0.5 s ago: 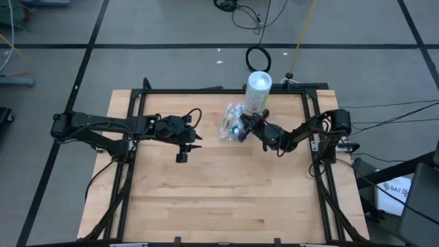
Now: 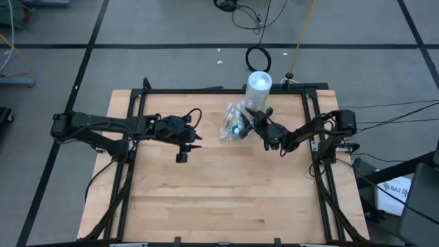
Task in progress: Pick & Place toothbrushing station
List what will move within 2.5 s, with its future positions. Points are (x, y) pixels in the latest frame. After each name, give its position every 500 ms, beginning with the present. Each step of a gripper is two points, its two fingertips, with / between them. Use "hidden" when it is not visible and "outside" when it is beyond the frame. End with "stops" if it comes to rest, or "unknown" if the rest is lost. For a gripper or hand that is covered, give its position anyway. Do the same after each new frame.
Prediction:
robot's left gripper: (202, 139)/(201, 146) (196, 136)/(195, 143) (176, 131)/(176, 138) (169, 137)/(169, 144) (169, 142)/(169, 150) (172, 145)/(171, 152)
robot's right gripper: (240, 113)/(244, 109) (243, 123)/(246, 118) (267, 146)/(267, 140) (278, 148)/(278, 143) (277, 151)/(276, 146) (274, 154)/(273, 149)

